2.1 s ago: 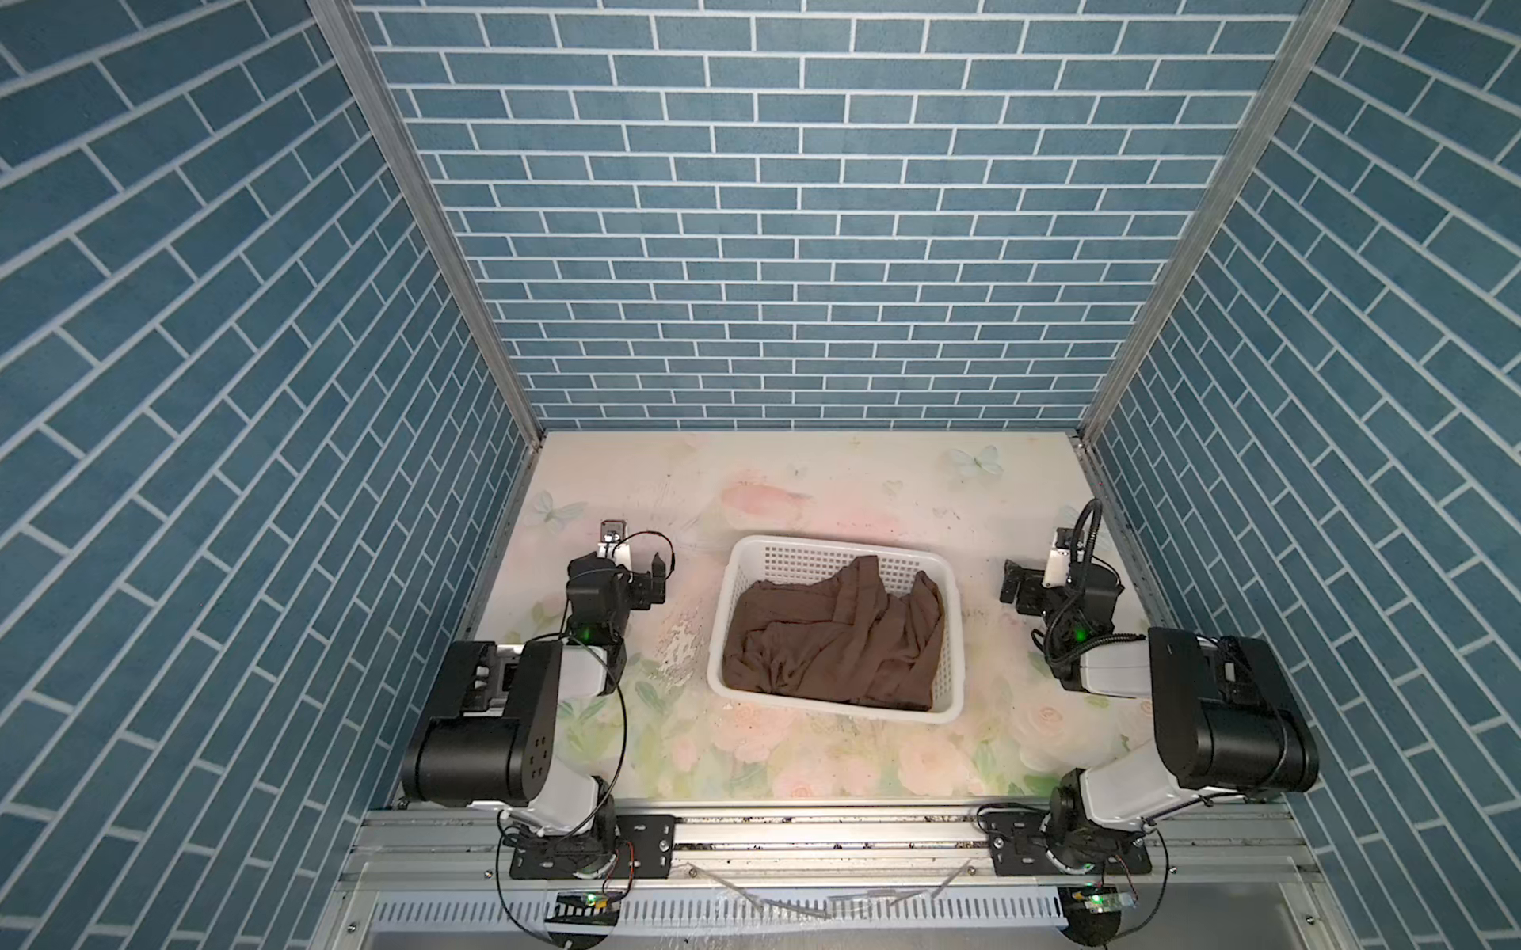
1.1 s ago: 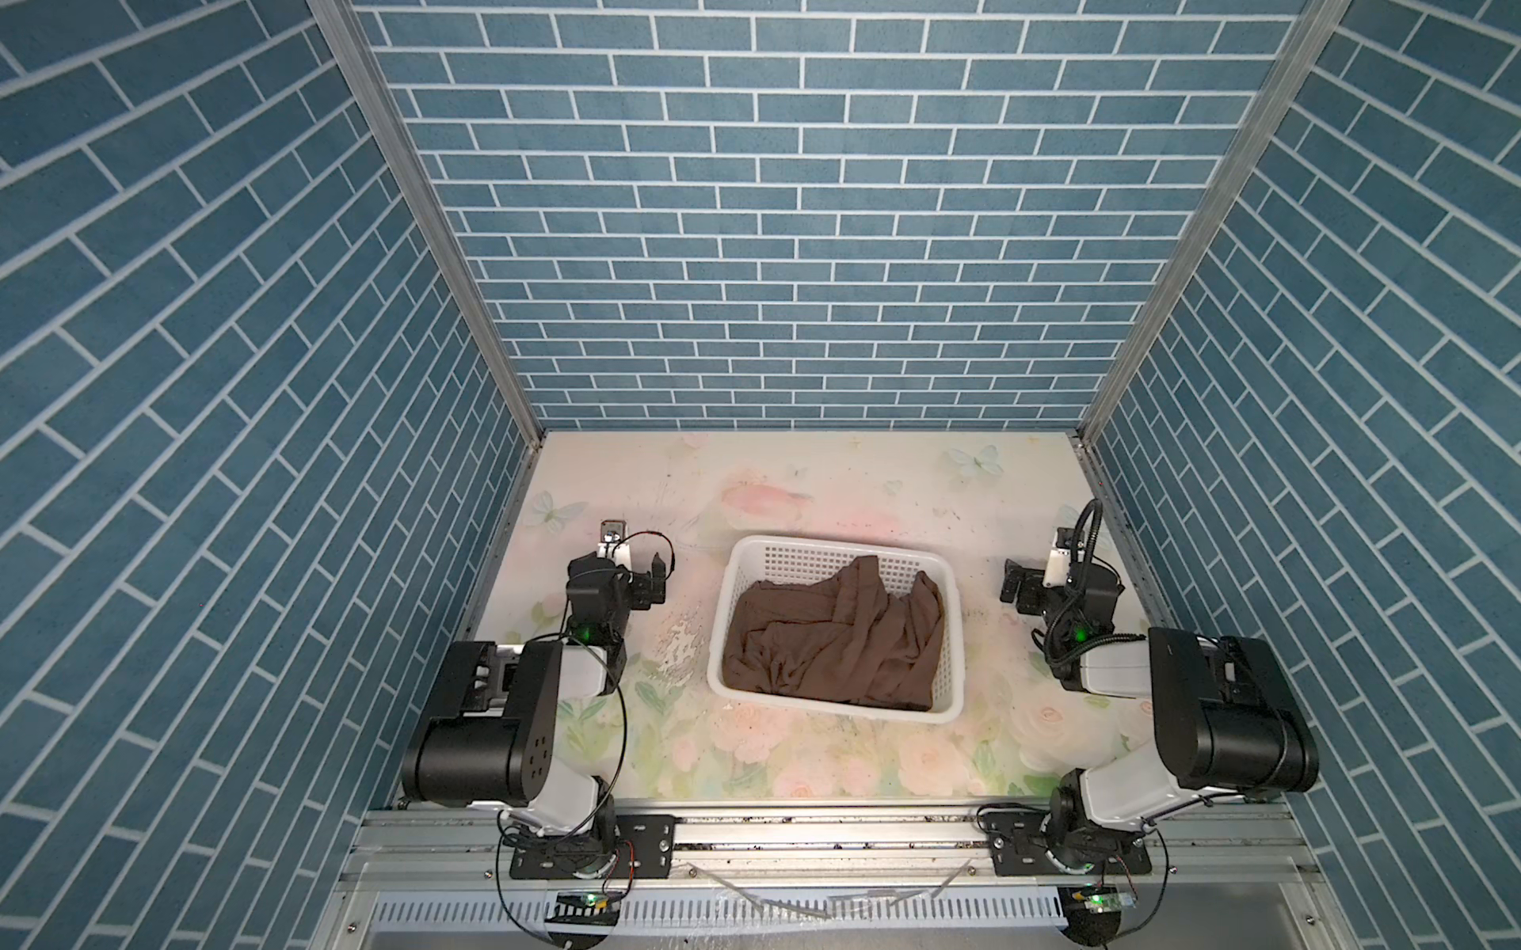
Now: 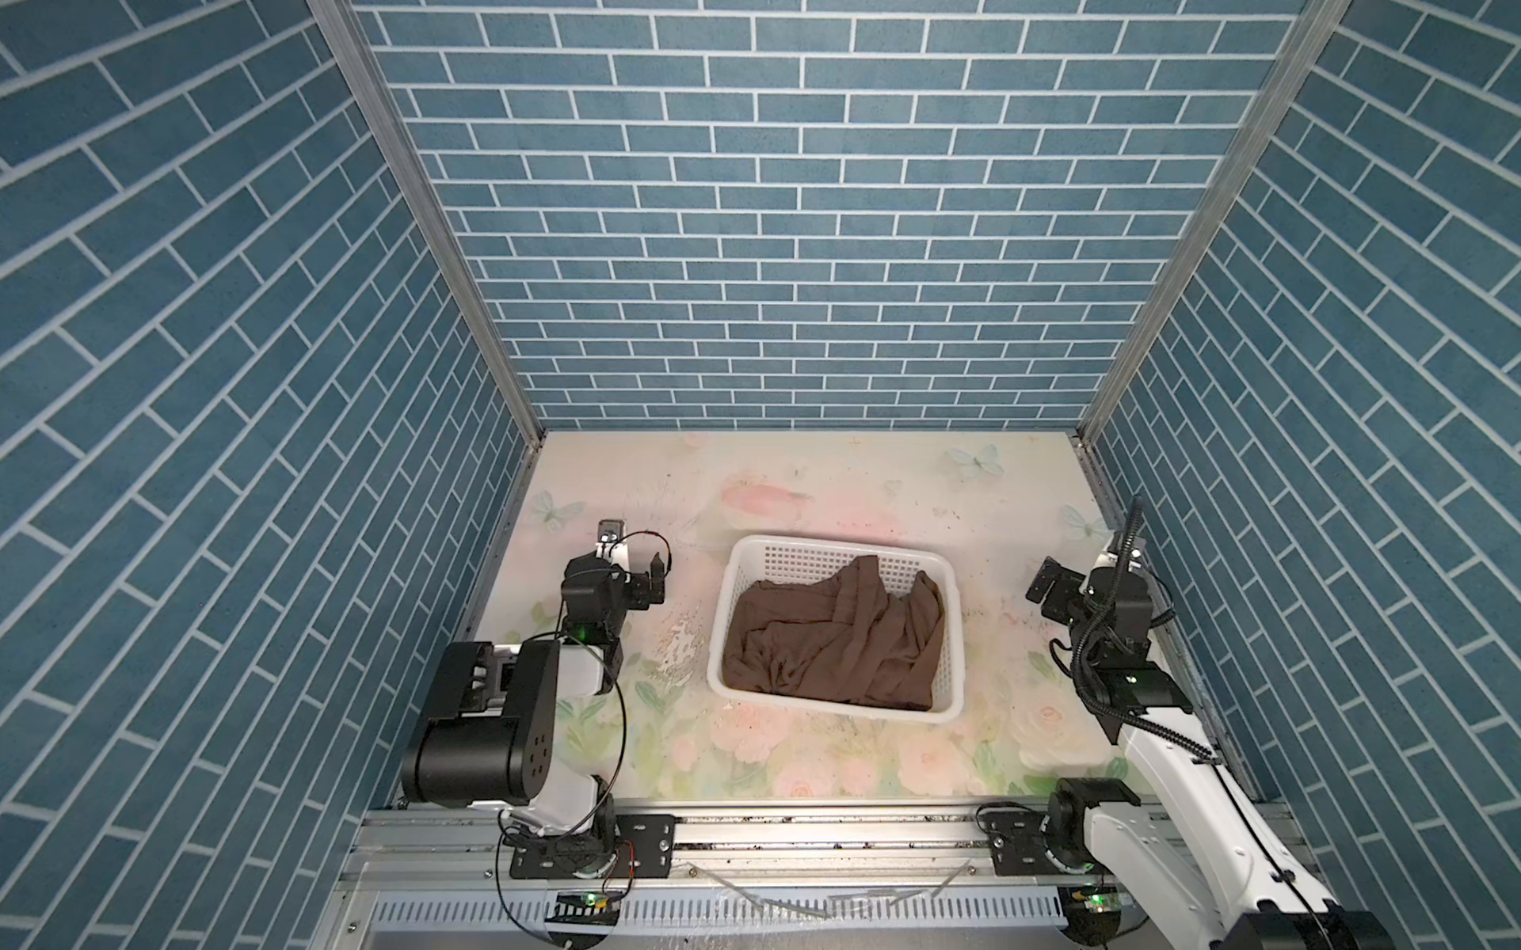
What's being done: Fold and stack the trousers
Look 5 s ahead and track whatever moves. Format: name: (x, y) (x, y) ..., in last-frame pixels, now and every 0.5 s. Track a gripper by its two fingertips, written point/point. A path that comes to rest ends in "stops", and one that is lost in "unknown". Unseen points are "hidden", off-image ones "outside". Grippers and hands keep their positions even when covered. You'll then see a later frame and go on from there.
white plastic basket: (837, 627) (837, 627) (837, 627) (843, 622) (913, 566) (951, 534) (961, 524) (974, 511) (1000, 509) (1022, 501) (1033, 486)
brown trousers: (837, 639) (837, 639) (837, 639) (841, 634) (914, 578) (953, 546) (962, 535) (974, 520) (997, 519) (1020, 509) (1033, 494)
robot's left gripper: (602, 554)/(658, 556) (580, 541)/(641, 539) (538, 575)/(598, 540) (589, 616)/(644, 586) (667, 616)/(722, 601) (727, 580)/(779, 569) (718, 581)/(771, 565) (792, 544)/(817, 538) (861, 522)/(876, 518) (926, 536)/(941, 533) (932, 521)/(947, 518)
robot's right gripper: (1048, 560)/(1109, 586) (1015, 588)/(1069, 605) (956, 583)/(977, 588) (942, 588)/(948, 589) (1031, 532)/(1062, 547) (933, 526)/(940, 527) (953, 609)/(959, 611) (1031, 585)/(1034, 587) (1013, 619)/(1015, 620) (1055, 576)/(1061, 581) (1052, 563)/(1060, 570)

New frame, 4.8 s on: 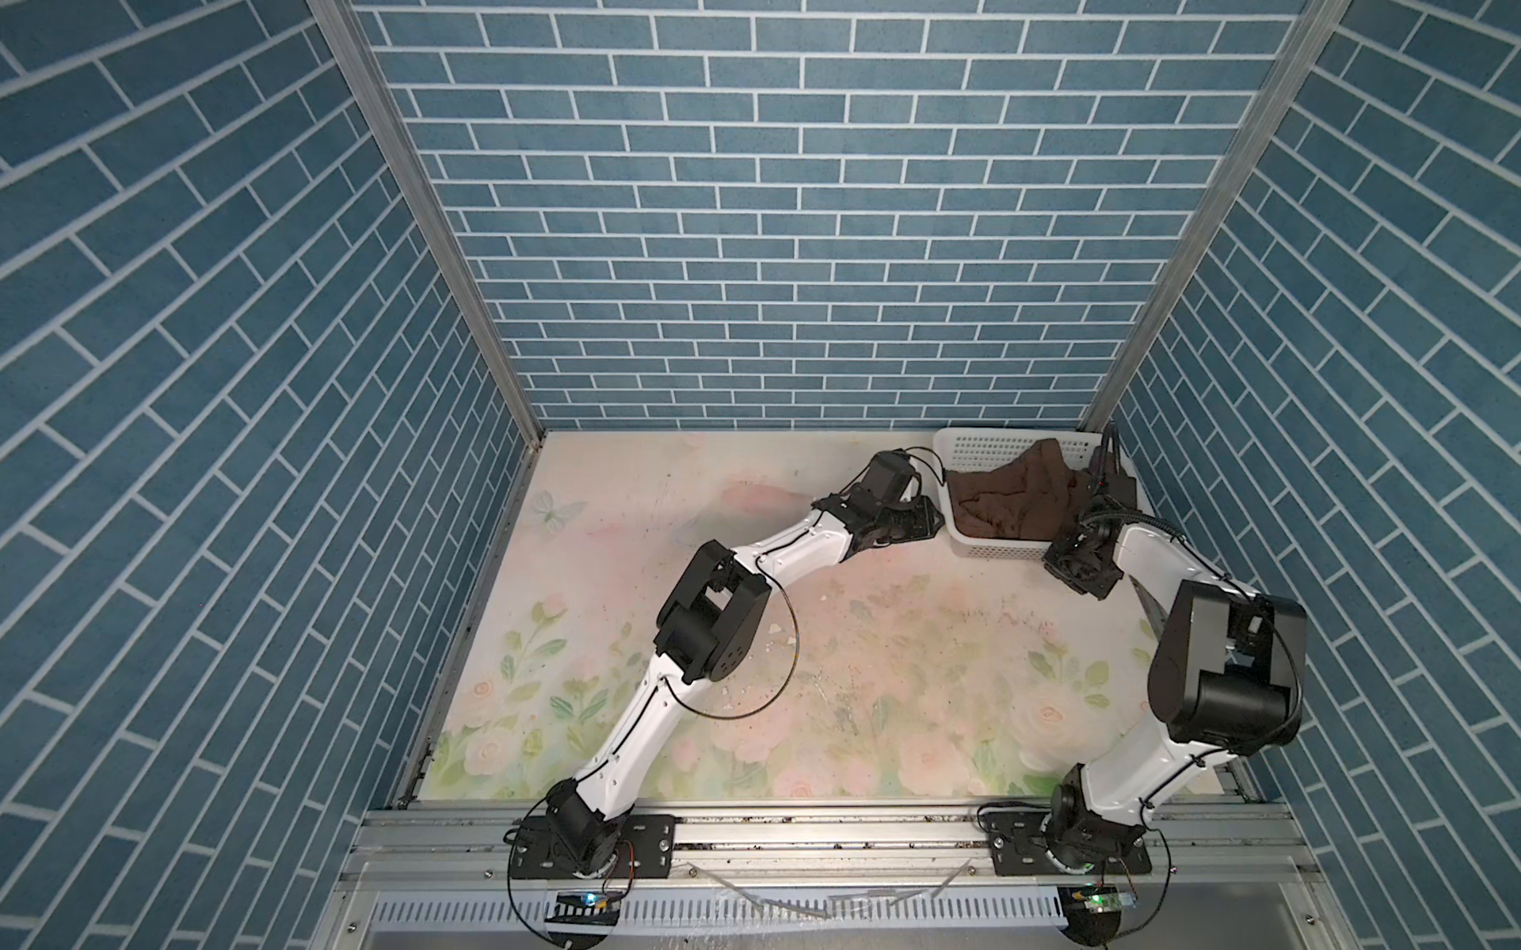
brown trousers: (1034, 496) (1031, 489) (1024, 477) (1024, 477) (1022, 475) (1020, 473) (974, 420) (844, 503) (844, 589) stops
robot's left gripper: (931, 522)/(946, 519) (920, 532)/(935, 529) (912, 540)/(927, 536) (893, 538)/(911, 533) (751, 505)/(778, 492) (638, 551)/(693, 523) (626, 577)/(680, 547) (615, 591)/(670, 559) (611, 596)/(666, 563) (632, 601)/(687, 572) (671, 607)/(720, 585)
robot's right gripper: (1055, 571)/(1062, 576) (1078, 568)/(1087, 575) (1050, 549)/(1060, 556) (1068, 509)/(1081, 518) (1048, 470)/(1087, 495) (1036, 473)/(1039, 475) (954, 358)/(959, 358) (816, 442)/(829, 436) (823, 525)/(856, 512) (822, 477)/(854, 477) (850, 455)/(881, 462)

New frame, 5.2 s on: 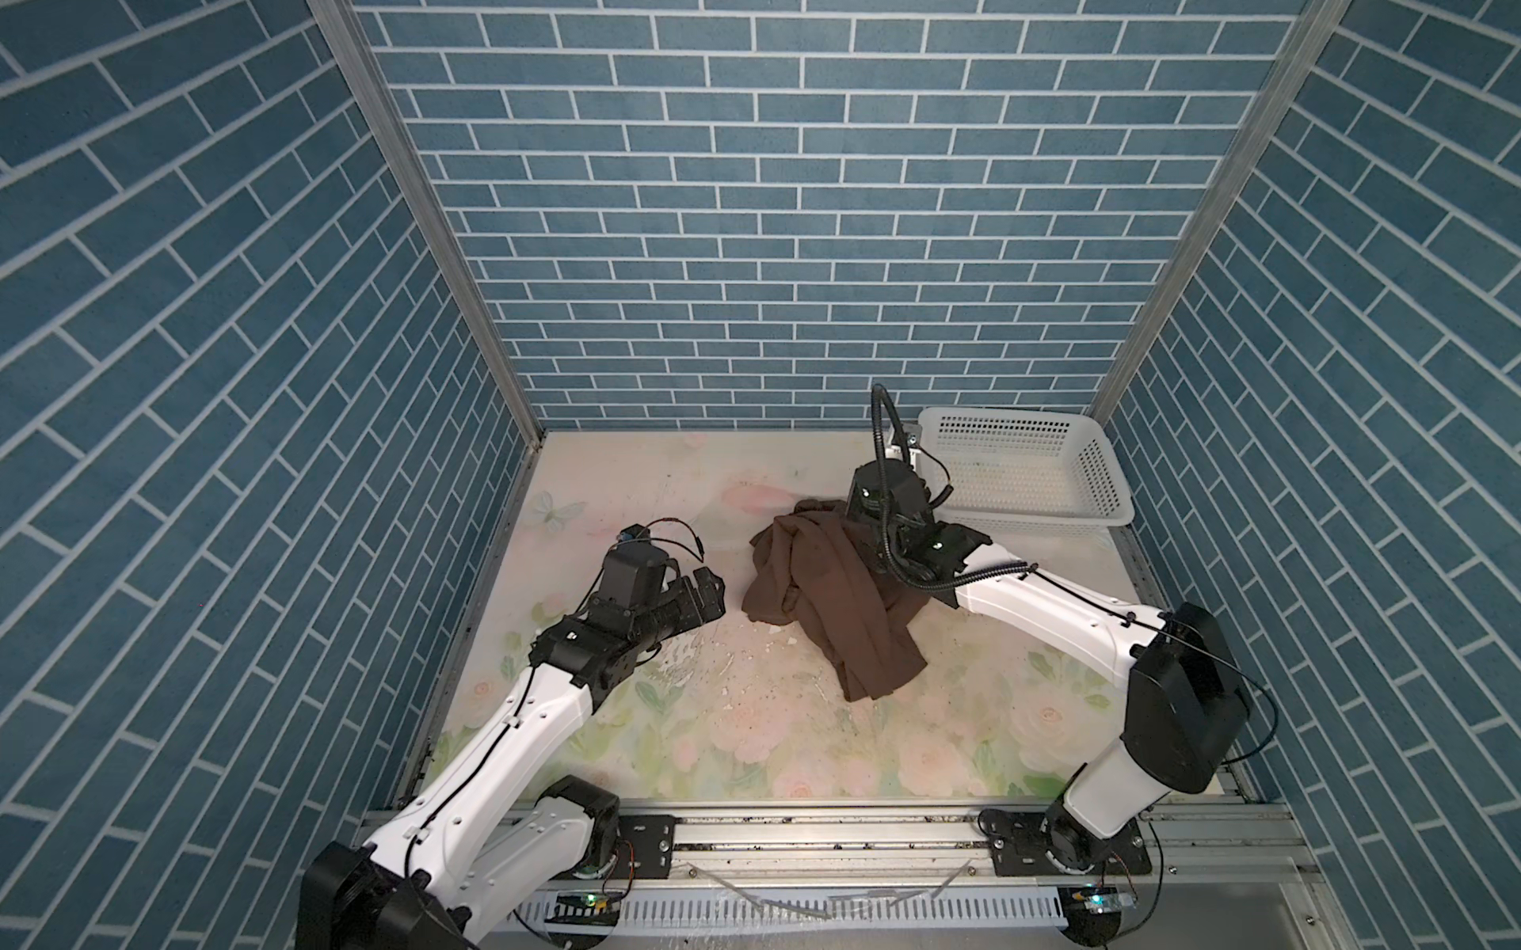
brown trousers: (844, 589) (853, 592) (849, 585) (795, 539) (813, 532) (821, 548) (823, 569) (824, 590) (822, 592) (798, 585) (749, 578)
robot's left gripper: (671, 604)/(723, 583) (777, 570)/(829, 563) (859, 540)/(860, 539) (739, 468)/(741, 468) (672, 540)/(695, 536) (669, 546)/(719, 537) (690, 592)/(741, 586) (788, 637)/(835, 635) (826, 646)/(826, 646) (757, 461)/(758, 461) (697, 416)/(697, 416)
robot's right gripper: (862, 468)/(894, 474) (926, 511)/(971, 518) (866, 578)/(907, 572) (845, 585)/(853, 584) (888, 495)/(889, 495) (818, 426)/(818, 426) (803, 501)/(825, 497) (935, 543)/(966, 545) (949, 563)/(982, 566) (897, 555)/(926, 558) (725, 630)/(749, 622)

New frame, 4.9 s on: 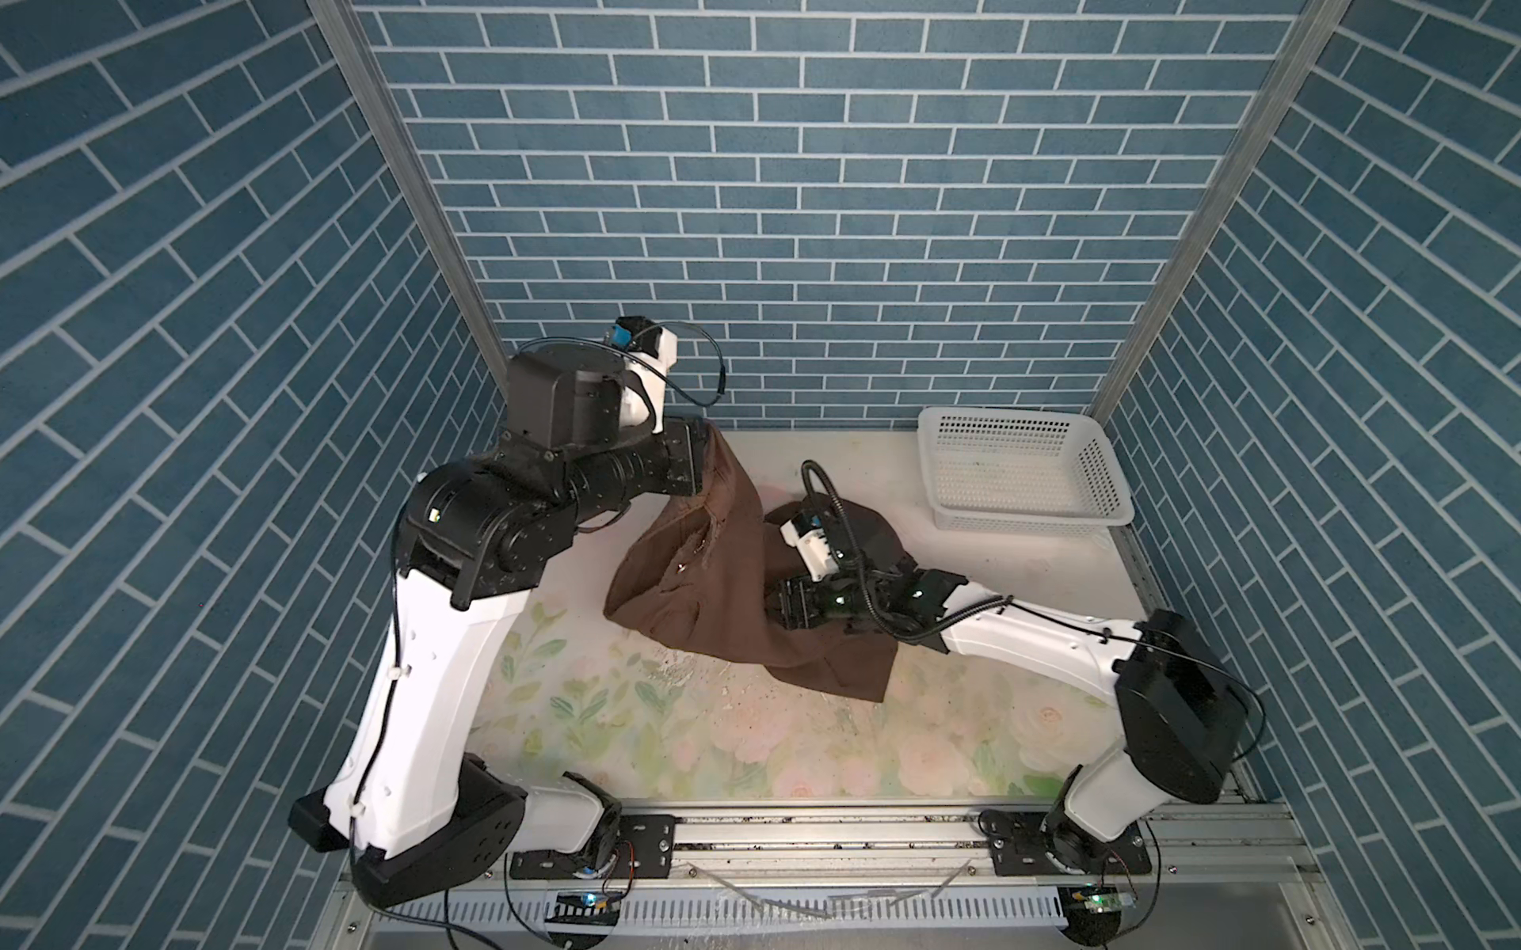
brown trousers: (749, 579) (750, 574) (751, 569) (747, 578) (727, 597) (794, 526) (817, 505) (749, 598) (751, 608) (736, 584) (738, 575)
robot's left gripper: (707, 429)/(707, 429) (686, 380)/(686, 380) (699, 401)/(699, 401) (680, 433)/(680, 433) (663, 449)/(663, 449) (716, 393)/(716, 393) (690, 372)/(691, 372) (606, 497)/(606, 497) (555, 523)/(555, 523) (539, 499)/(539, 499) (519, 436)/(519, 436)
robot's right gripper: (753, 604)/(778, 597) (763, 591)/(792, 571) (835, 524)/(881, 494) (759, 474)/(782, 454) (655, 557)/(655, 557) (866, 408)/(866, 408) (747, 502)/(748, 501) (812, 587)/(844, 569) (870, 608)/(902, 600) (924, 546)/(924, 546) (1167, 466)/(1168, 466)

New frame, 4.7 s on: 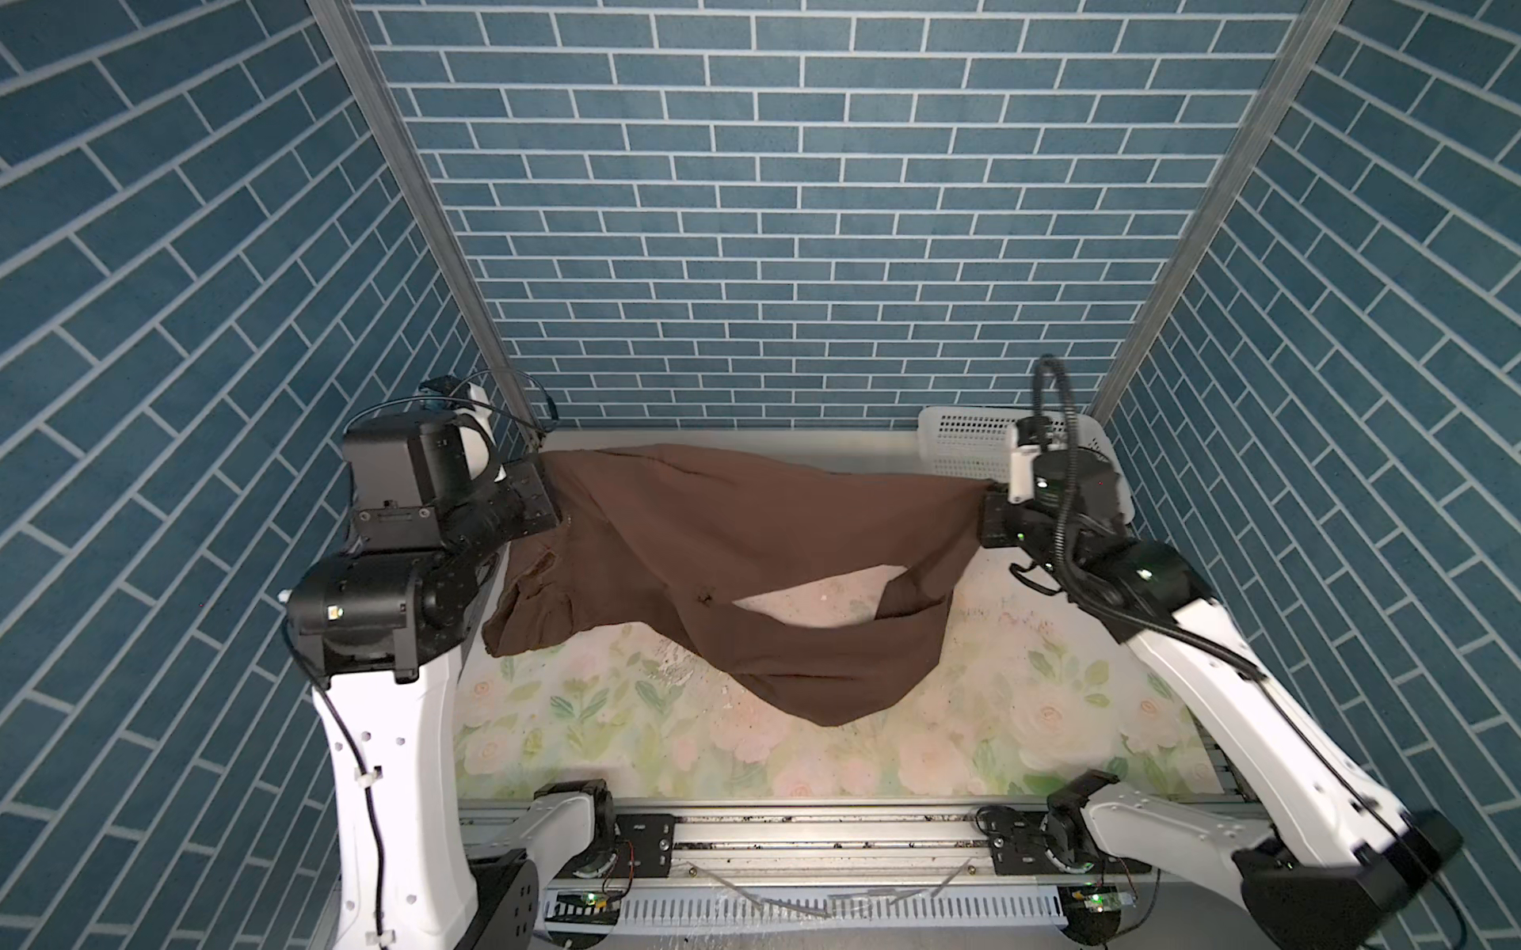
brown trousers: (732, 565) (741, 581) (750, 598) (756, 626) (787, 651) (836, 658) (806, 643) (756, 644) stops
robot's left gripper: (535, 473)/(535, 473) (513, 444)/(513, 444) (543, 521)/(543, 521) (570, 579)/(570, 579) (624, 647)/(624, 647) (621, 612)/(621, 612) (538, 576)/(539, 576) (521, 537)/(550, 515) (551, 555)/(583, 530) (719, 593)/(753, 592) (688, 634)/(735, 632)
robot's right gripper: (992, 488)/(993, 488) (1191, 464)/(1192, 464) (987, 494)/(988, 494) (929, 587)/(930, 587) (989, 659)/(989, 660) (1094, 638)/(1094, 639) (1042, 494)/(1042, 495) (888, 525)/(912, 525) (953, 576)/(987, 580) (969, 635)/(1001, 640) (981, 623)/(981, 623)

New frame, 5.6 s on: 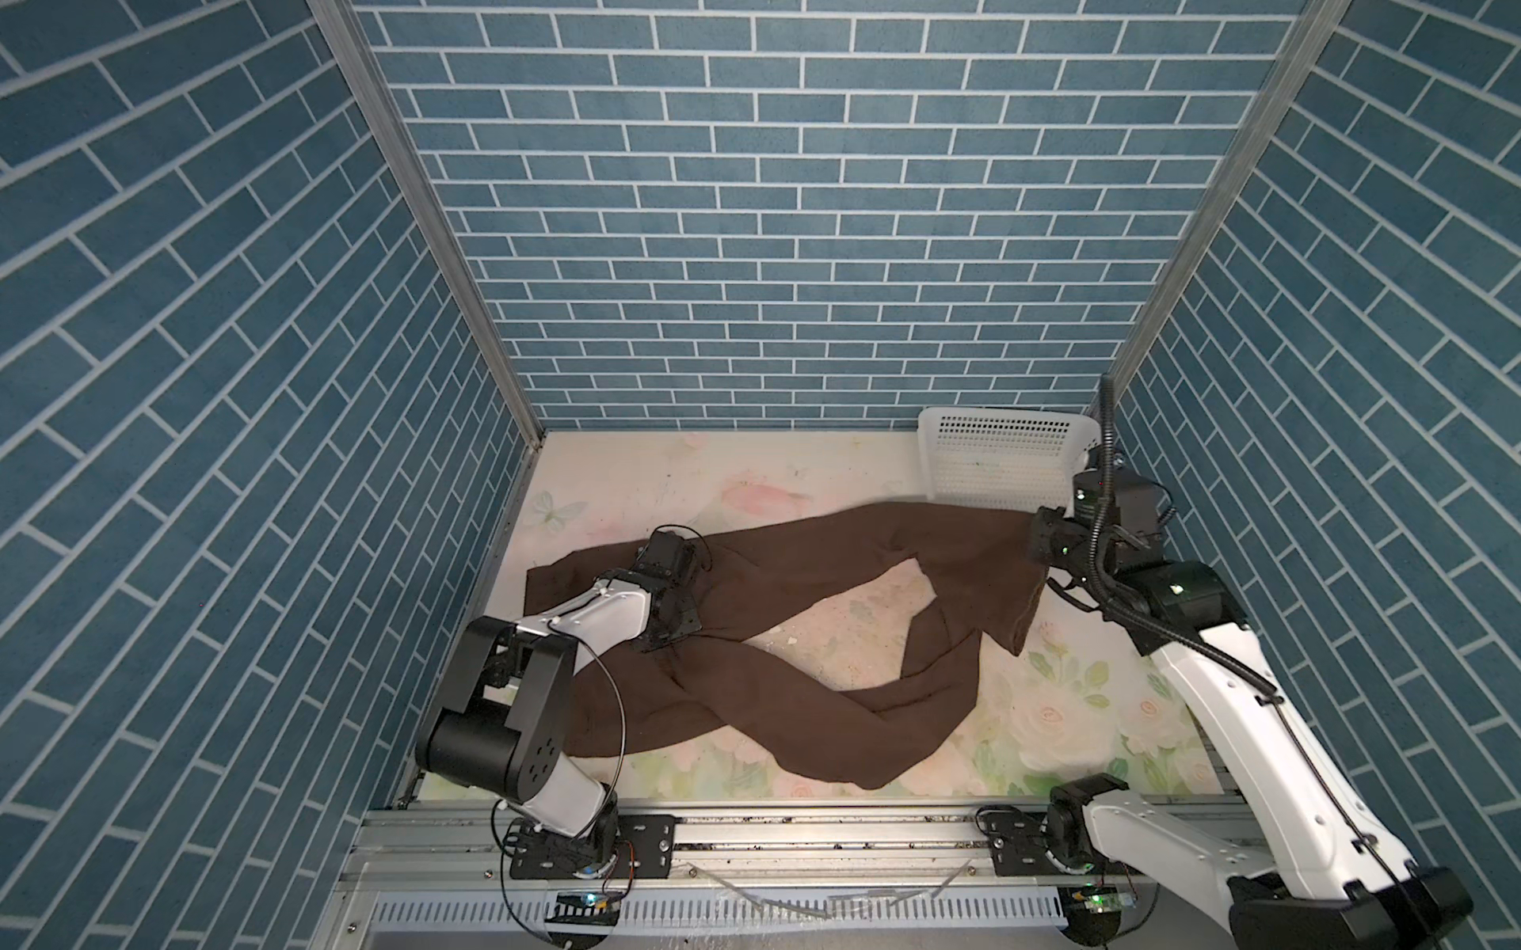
brown trousers: (768, 639) (766, 630) (754, 627) (753, 629) (753, 629) (771, 644) (780, 659) (780, 668) (784, 670) (790, 670) (797, 670)
robot's left gripper: (673, 631)/(677, 629) (607, 614)/(607, 613) (677, 584)/(721, 575) (894, 624)/(938, 654) (922, 674)/(949, 696) (985, 731)/(985, 732) (926, 675)/(962, 695) (704, 546)/(751, 540) (607, 555)/(657, 543) (555, 612)/(594, 590) (563, 629)/(601, 602)
robot's right gripper: (1050, 518)/(1050, 518) (1139, 475)/(1139, 475) (1069, 460)/(1069, 460) (1074, 465)/(1074, 465) (1083, 471)/(1083, 471) (1080, 472)/(1080, 472) (1081, 504)/(1081, 504) (1103, 556)/(1103, 556) (1104, 539)/(1104, 539) (1156, 530)/(1156, 530) (1188, 534)/(1188, 534)

